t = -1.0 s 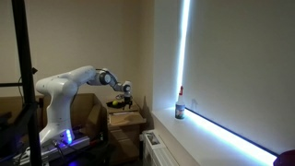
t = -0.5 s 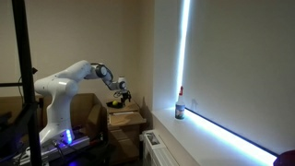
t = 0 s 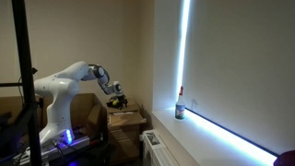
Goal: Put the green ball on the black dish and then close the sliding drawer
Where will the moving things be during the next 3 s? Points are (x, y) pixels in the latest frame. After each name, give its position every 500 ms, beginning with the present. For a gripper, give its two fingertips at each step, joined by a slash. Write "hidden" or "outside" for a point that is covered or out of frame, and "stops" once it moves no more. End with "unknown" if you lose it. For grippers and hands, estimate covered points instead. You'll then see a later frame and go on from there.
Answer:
gripper: (121, 110)/(126, 107) (124, 107)/(129, 103) (126, 100)/(130, 95) (123, 101)/(126, 96) (120, 109)/(125, 106) (127, 107)/(132, 104) (126, 108)/(131, 104)

